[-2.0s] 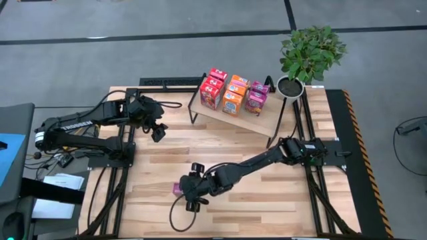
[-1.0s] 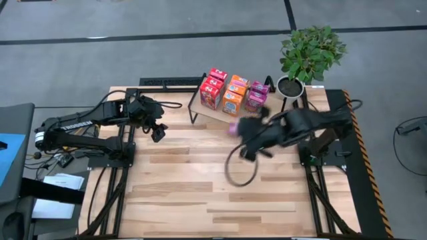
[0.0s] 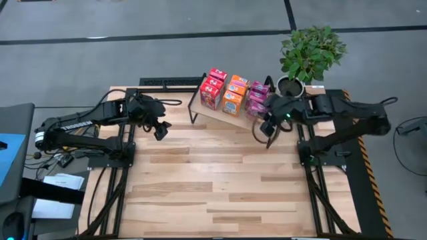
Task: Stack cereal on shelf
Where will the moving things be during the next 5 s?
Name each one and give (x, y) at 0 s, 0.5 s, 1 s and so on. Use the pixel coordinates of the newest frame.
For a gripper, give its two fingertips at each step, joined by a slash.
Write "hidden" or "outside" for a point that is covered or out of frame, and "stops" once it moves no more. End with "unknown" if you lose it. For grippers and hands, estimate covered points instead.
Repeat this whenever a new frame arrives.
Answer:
robot's left gripper: (166, 115)/(171, 124) (166, 115)/(172, 124) (166, 115)/(171, 124) (166, 115)/(171, 124) (165, 115)/(171, 124) (165, 115)/(171, 124) (169, 109)/(175, 118) (171, 107)/(178, 116) (159, 97)/(164, 105) (169, 123)/(170, 131) (169, 134)/(171, 141)
robot's right gripper: (258, 113)/(263, 106) (254, 109)/(258, 102) (251, 112)/(255, 105) (250, 114)/(255, 105) (253, 111)/(259, 103) (259, 108)/(265, 100) (264, 112)/(267, 104) (278, 102)/(281, 98) (293, 98)/(295, 93) (283, 116)/(284, 112) (269, 125)/(270, 122)

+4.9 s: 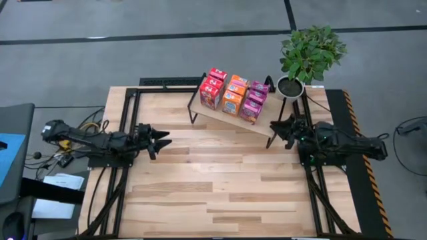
robot's left gripper: (170, 133)/(172, 140) (146, 119)/(147, 128) (162, 134)/(163, 143) (161, 133)/(163, 142) (162, 133)/(164, 141) (161, 135)/(163, 144) (165, 155)/(161, 166) (165, 159)/(160, 170) stops
robot's right gripper: (270, 125)/(270, 122) (273, 123)/(274, 118) (269, 138)/(269, 133) (271, 146)/(270, 140) (267, 146)/(267, 141) (266, 140)/(267, 134) stops

